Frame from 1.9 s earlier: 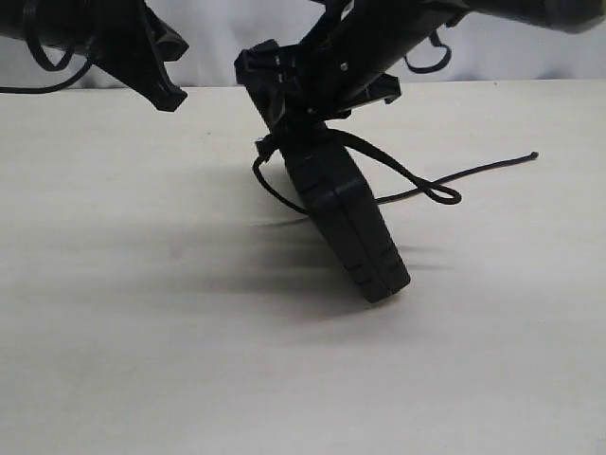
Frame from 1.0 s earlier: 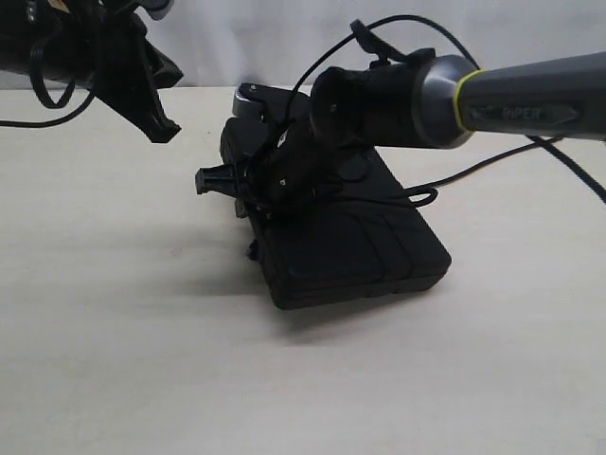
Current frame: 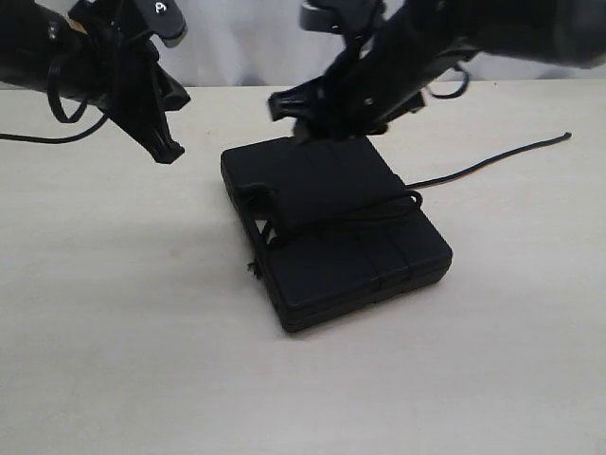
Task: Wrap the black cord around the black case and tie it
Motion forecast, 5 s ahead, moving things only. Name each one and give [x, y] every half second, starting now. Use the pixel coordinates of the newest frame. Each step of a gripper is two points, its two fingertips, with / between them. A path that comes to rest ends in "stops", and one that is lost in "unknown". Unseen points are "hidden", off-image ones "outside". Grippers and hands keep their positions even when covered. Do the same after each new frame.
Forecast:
black plastic case: [333, 224] [333, 224] [326, 223] [295, 220] stops
black cord: [386, 204] [386, 204] [382, 204] [365, 207] [365, 207] [365, 205] [365, 199] [365, 190] [365, 190] [365, 190] [347, 187]
robot's left gripper: [186, 103]/[186, 103] [231, 176]/[231, 176] [231, 186]/[231, 186] [243, 198]/[243, 199] [290, 198]/[285, 244] [284, 191]/[285, 234] [280, 210]/[280, 213] [282, 185]/[282, 187] [282, 185]/[282, 187] [282, 185]/[282, 187] [284, 189]/[284, 191]
robot's right gripper: [295, 140]/[334, 138] [484, 183]/[488, 183] [425, 235]/[428, 235] [391, 246]/[394, 246] [418, 176]/[422, 176] [414, 188]/[417, 187] [404, 166]/[407, 166] [485, 172]/[496, 174] [514, 164]/[540, 187] [470, 164]/[490, 188] [453, 176]/[461, 182]

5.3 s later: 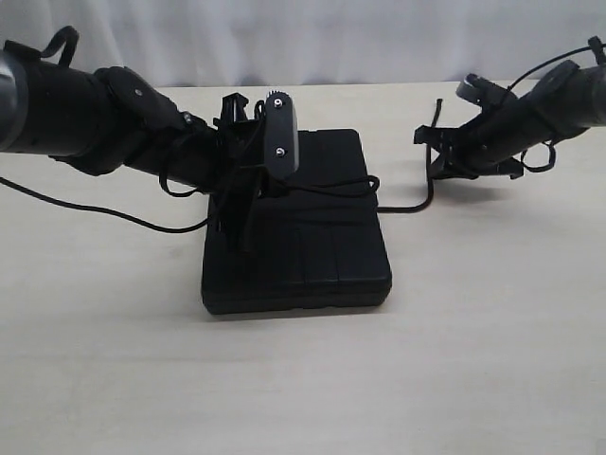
black cord: [336, 185] [335, 184] [334, 183] [333, 181] [329, 171] [315, 157] [308, 149] [304, 149] [297, 149] stops
robot's left gripper: [284, 189]/[284, 191] [283, 186]/[283, 188] [281, 183]/[281, 185] [281, 183]/[281, 185] [278, 176]/[278, 178] [261, 147]/[262, 149] [247, 140]/[249, 142] [256, 143]/[257, 144] [233, 126]/[235, 127] [238, 137]/[239, 138] [232, 134]/[233, 134]
robot's right gripper: [428, 182]/[430, 183] [396, 194]/[421, 195] [422, 193]/[435, 191] [428, 201]/[432, 201] [433, 179]/[436, 178] [405, 198]/[408, 196] [400, 194]/[403, 191] [390, 196]/[392, 194] [385, 197]/[387, 194] [376, 198]/[378, 195] [375, 194]/[378, 191]

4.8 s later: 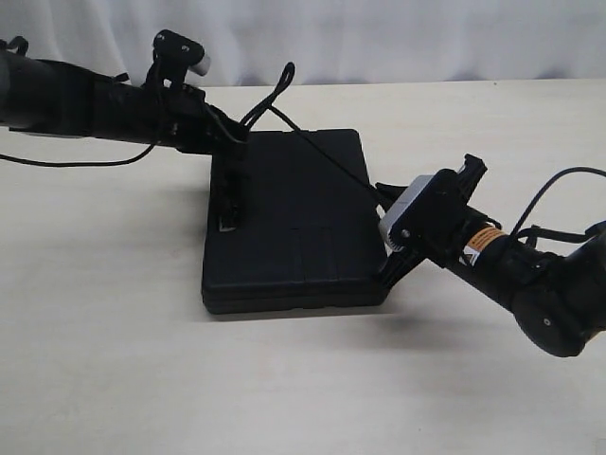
black cord: [294, 148] [292, 148] [312, 155] [317, 157] [319, 157] [320, 158] [320, 161] [316, 165] [317, 159] [303, 155] [306, 160]
robot's left gripper: [244, 134]/[245, 135] [230, 134]/[231, 134] [231, 133]/[233, 134] [233, 133]/[234, 134] [244, 134]/[245, 134] [245, 134]/[246, 134] [245, 134]/[246, 134] [245, 134]/[246, 134] [247, 134]/[248, 134] [255, 133]/[256, 134] [258, 131]/[259, 132]
robot's right gripper: [375, 194]/[378, 191] [374, 193]/[377, 190] [367, 197]/[369, 194] [418, 174]/[443, 171] [402, 168]/[431, 167] [413, 168]/[416, 167] [424, 189]/[427, 188] [400, 188]/[403, 186] [406, 172]/[409, 171] [365, 186]/[368, 184] [354, 186]/[356, 184]

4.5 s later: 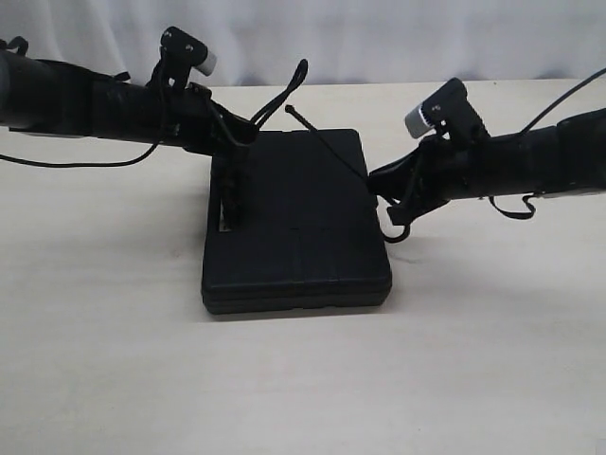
black cord: [303, 155] [306, 160] [310, 165] [312, 169] [312, 168] [312, 166] [314, 162] [317, 160] [318, 151] [319, 147] [324, 154]
robot's left gripper: [255, 133]/[256, 134] [258, 131]/[259, 132] [294, 175]/[295, 176] [283, 163]/[296, 204] [292, 110]/[323, 135] [293, 119]/[327, 133] [321, 132]/[335, 137] [337, 128]/[338, 129] [345, 90]/[347, 91] [348, 76]/[349, 77] [368, 70]/[369, 71]
robot's right gripper: [365, 186]/[368, 184] [354, 186]/[356, 184] [351, 168]/[353, 167] [349, 168]/[351, 167] [348, 168]/[350, 167] [340, 169]/[342, 168] [335, 168]/[337, 166] [347, 189]/[365, 174] [372, 178]/[395, 155] [355, 148]/[380, 131] [370, 176]/[380, 171]

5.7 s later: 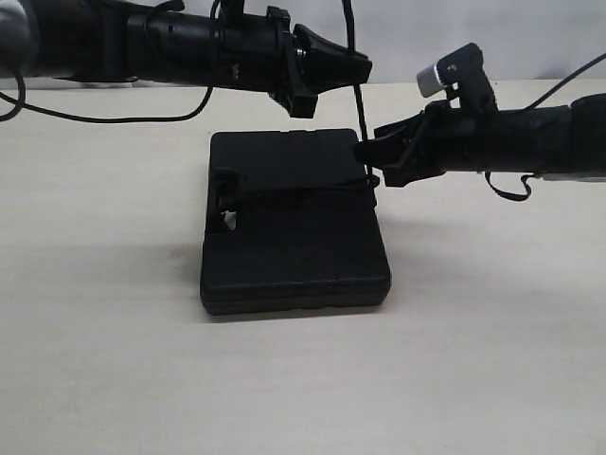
black plastic case: [294, 221] [293, 221] [293, 221] [294, 220] [296, 220] [298, 220] [298, 220] [298, 220] [285, 223] [273, 226] [273, 226]
black cord: [324, 155] [323, 155] [331, 165] [348, 157] [357, 173] [365, 189] [366, 189] [367, 189] [355, 186] [343, 184] [343, 184]
robot's left gripper: [370, 69]/[371, 70] [369, 80]/[369, 81] [322, 129]/[328, 171] [293, 200]/[294, 205] [270, 194]/[270, 194] [270, 194]/[270, 194] [269, 144]/[269, 144] [269, 139]/[269, 139] [269, 138]/[269, 138] [268, 135]/[268, 135] [248, 54]/[248, 54]
robot's right gripper: [351, 154]/[372, 139] [345, 159]/[348, 156] [403, 159]/[407, 157] [426, 152]/[429, 151] [446, 190]/[457, 191] [479, 175]/[509, 173] [430, 192]/[432, 191] [403, 211]/[405, 210] [361, 202]/[363, 201] [393, 194]/[395, 193] [436, 133]/[439, 132]

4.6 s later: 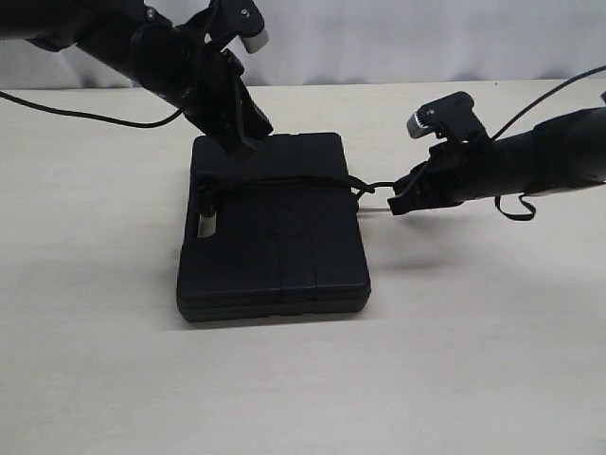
robot's left gripper: [268, 132]/[268, 132] [221, 35]/[221, 35] outside outside outside outside outside outside outside outside outside
robot's right gripper: [394, 189]/[397, 188] [447, 128]/[450, 127] [521, 83]/[525, 82] outside [600, 42]/[604, 41] stops

